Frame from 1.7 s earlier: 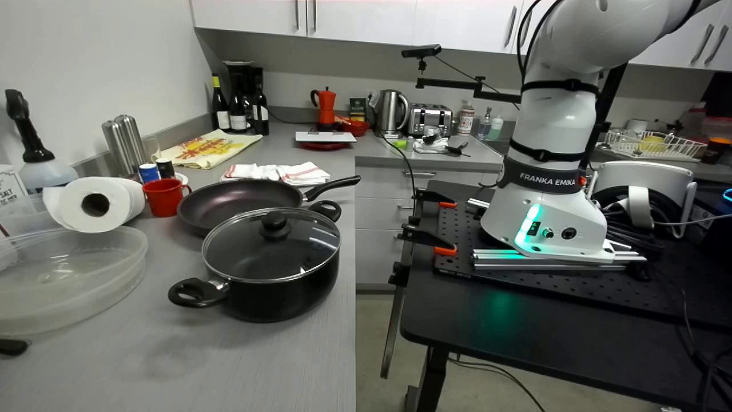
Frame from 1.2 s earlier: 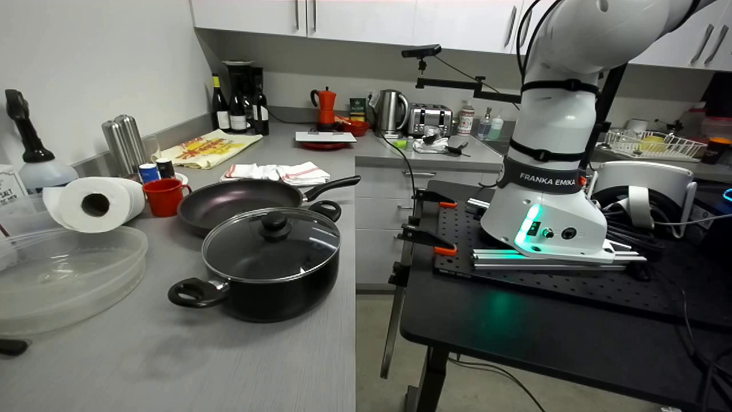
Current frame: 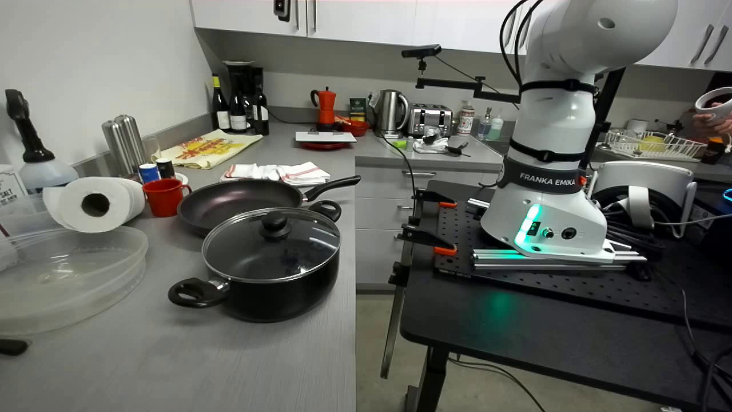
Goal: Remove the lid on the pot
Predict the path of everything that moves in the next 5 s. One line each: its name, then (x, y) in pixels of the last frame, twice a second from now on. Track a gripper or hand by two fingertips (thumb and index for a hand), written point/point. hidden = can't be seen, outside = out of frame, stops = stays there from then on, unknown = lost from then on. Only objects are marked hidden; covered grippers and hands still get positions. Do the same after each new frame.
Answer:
white VR controller: (716, 105) hidden hidden hidden hidden (679, 86) (696, 92) (712, 97) (714, 98) (714, 98) (716, 92)
human hand: (713, 105)/(697, 114) outside outside outside outside (675, 87)/(657, 97) (691, 94)/(673, 103) (707, 100)/(689, 109) (711, 100)/(692, 110) (711, 101)/(692, 110) (713, 94)/(694, 103)
gripper: (283, 21)/(280, 18) (258, 60)/(263, 62) (250, 104)/(267, 107) (248, 145)/(269, 151) (249, 169)/(273, 177) (249, 167)/(272, 175) (246, 180)/(269, 188) (253, 202)/(278, 208) (266, 217)/(292, 223) (270, 221)/(293, 226) (272, 222)/(287, 226)

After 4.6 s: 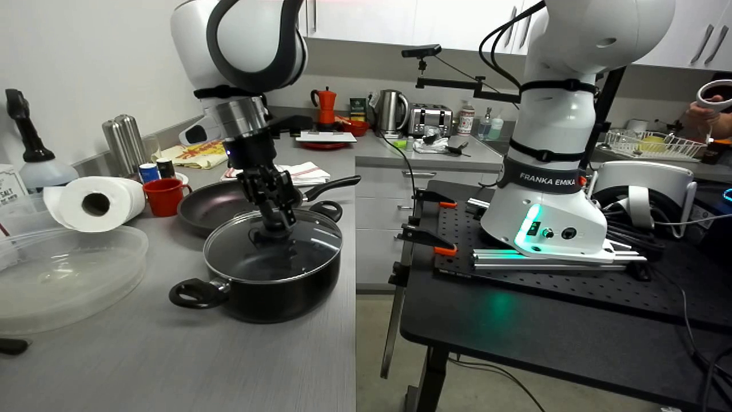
glass pot lid with black knob: (273, 244) (271, 244) (275, 246) (269, 228) (261, 207) (248, 191) (233, 176) (225, 164) (248, 161) (272, 158) (299, 159)
white VR controller: (714, 98) (717, 90) (726, 51) (701, 55) (671, 66) hidden hidden hidden hidden (627, 97) (635, 92)
human hand: (710, 101)/(692, 110) (713, 92)/(694, 101) (723, 61)/(707, 68) (698, 62)/(682, 69) (667, 68)/(650, 77) (646, 79)/(632, 89) (628, 93)/(618, 102) (614, 103)/(607, 113) (621, 101)/(614, 111) (629, 98)/(622, 109) (639, 93)/(629, 105)
gripper: (270, 222)/(290, 226) (272, 222)/(287, 226) (273, 220)/(289, 223) (271, 206)/(289, 210) (262, 184)/(275, 190) (260, 160)/(269, 166) (233, 151)/(237, 155) (235, 147)/(234, 149) (256, 144)/(252, 145) (280, 146)/(273, 146) (309, 150)/(302, 149)

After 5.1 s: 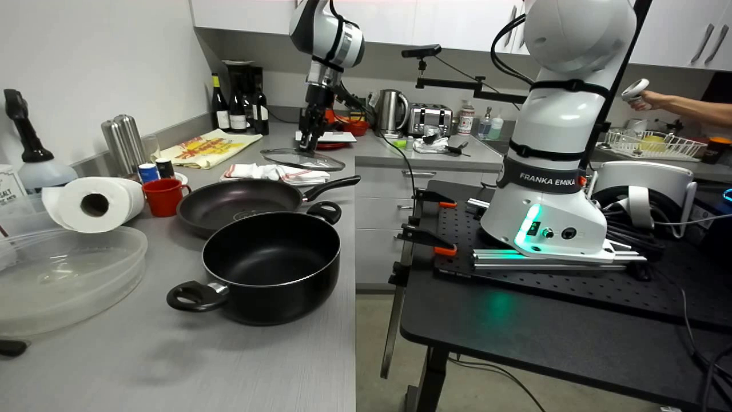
glass pot lid with black knob: (303, 159) (306, 161) (310, 166) (312, 154) (312, 151) (314, 166) (315, 174) (313, 185) stops
white VR controller: (636, 92) (687, 111) (681, 114) (656, 118) (645, 140) (659, 143) (690, 140) (699, 144) (696, 141) hidden hidden
human hand: (640, 93)/(630, 104) (683, 112)/(667, 123) (677, 116)/(661, 126) (659, 120)/(648, 132) (650, 141)/(642, 152) (663, 143)/(655, 153) (689, 141)/(673, 149) (697, 144)/(680, 152) (694, 141)/(678, 149) outside outside
gripper: (312, 150)/(304, 149) (315, 153)/(308, 152) (318, 156)/(310, 156) (321, 145)/(312, 144) (322, 144)/(312, 142) (322, 158)/(312, 157) (323, 165)/(313, 165) (320, 174)/(311, 177) (320, 174)/(309, 177) (322, 167)/(304, 172) (319, 156)/(302, 160)

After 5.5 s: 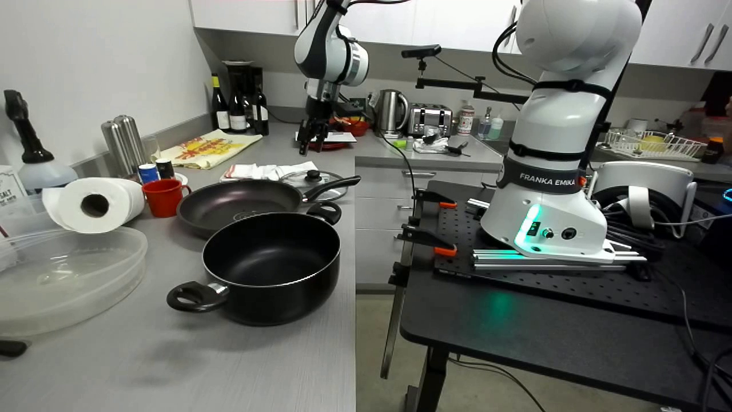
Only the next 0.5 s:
gripper: (316, 151)/(303, 156) (321, 163)/(315, 168)

